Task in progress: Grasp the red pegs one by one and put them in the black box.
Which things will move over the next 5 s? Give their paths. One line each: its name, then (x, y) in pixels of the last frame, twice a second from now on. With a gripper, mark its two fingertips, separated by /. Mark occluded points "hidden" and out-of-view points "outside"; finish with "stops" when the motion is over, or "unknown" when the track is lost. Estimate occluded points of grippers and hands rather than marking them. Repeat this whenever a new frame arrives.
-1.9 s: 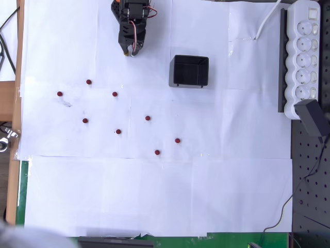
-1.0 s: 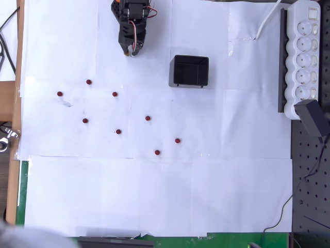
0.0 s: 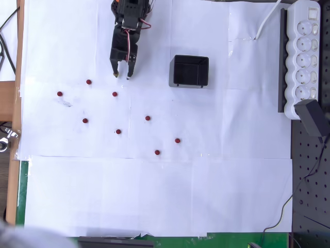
red peg: (115, 94) (115, 94) (115, 94) (115, 94) (114, 95) (122, 90) (136, 82) (154, 79) (173, 76) (188, 74) (188, 74)
black robot gripper: (116, 76)/(128, 79) (115, 81)/(127, 84) (114, 87)/(126, 90) (112, 92)/(124, 95) (110, 94)/(120, 97) (118, 89)/(126, 91) (131, 81)/(140, 82) (150, 78)/(162, 79) (168, 74)/(185, 75) (170, 71)/(189, 73) (113, 71)/(127, 77)

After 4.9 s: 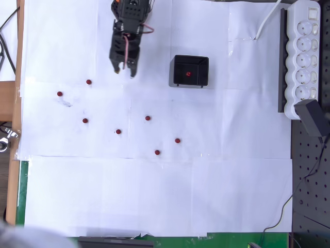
red peg: (89, 82) (89, 82) (89, 82) (89, 82) (89, 83) (89, 83) (89, 83) (90, 83) (90, 82) (104, 81) (143, 76)
black robot gripper: (117, 72)/(132, 77) (95, 69)/(108, 77) (90, 74)/(102, 82) (88, 78)/(100, 86) (86, 81)/(97, 88) (85, 82)/(94, 88) (85, 82)/(93, 88) (86, 82)/(94, 87) (87, 81)/(94, 86) (101, 80)/(107, 83) (139, 75)/(147, 77)

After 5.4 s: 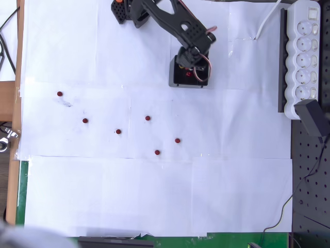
red peg: (147, 118) (147, 118) (147, 118) (147, 118) (147, 118) (147, 118) (147, 118) (147, 118) (147, 118) (146, 118) (154, 110)
black robot gripper: (181, 67)/(190, 69) (182, 70)/(198, 74) (166, 75)/(184, 78) (139, 82)/(156, 81) (140, 98)/(156, 97) (141, 108)/(157, 106) (142, 115)/(158, 113) (142, 118)/(157, 117) (142, 120)/(155, 119) (142, 119)/(151, 118) (150, 111)/(158, 111)

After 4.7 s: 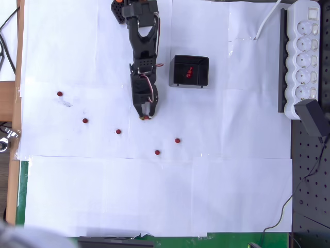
red peg: (146, 117) (162, 103) (186, 76) (192, 75) (193, 71) stops
black robot gripper: (142, 118)/(150, 118) (158, 103)/(166, 103) (181, 75)/(190, 76) (186, 72)/(198, 75) (153, 75)/(172, 79) (122, 77)/(140, 83) (93, 79)/(108, 87) (73, 81)/(84, 91) (62, 86)/(73, 97) (57, 86)/(67, 97) (54, 87)/(62, 96)

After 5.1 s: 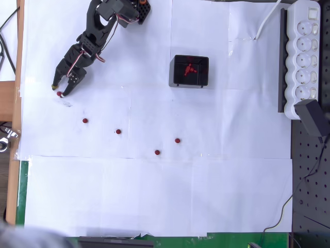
red peg: (59, 94) (56, 90) (61, 88) hidden (197, 72) (193, 77) hidden (191, 73) stops
black robot gripper: (54, 88)/(61, 96) (54, 88)/(59, 94) (79, 83)/(85, 87) (134, 76)/(142, 78) (193, 70)/(202, 71) (189, 76)/(198, 78) (173, 77)/(193, 81) (149, 100)/(168, 100) (150, 119)/(167, 116) (160, 131)/(176, 127) (163, 138)/(178, 134)

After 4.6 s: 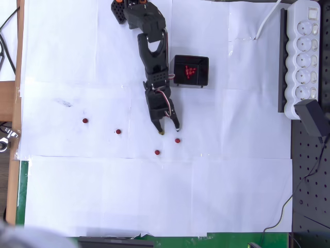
red peg: (177, 141) (177, 142) (176, 142) (176, 143) (175, 143) (172, 144) (170, 145) (170, 133) (181, 99) (183, 73) (190, 71)
black robot gripper: (162, 133)/(178, 130) (164, 139)/(179, 135) (165, 142)/(179, 139) (165, 143)/(180, 140) (166, 144)/(180, 142) (166, 145)/(177, 143) (166, 145)/(173, 144) (166, 133)/(173, 132) (177, 99)/(185, 98) (178, 73)/(187, 73) (181, 76)/(194, 76)

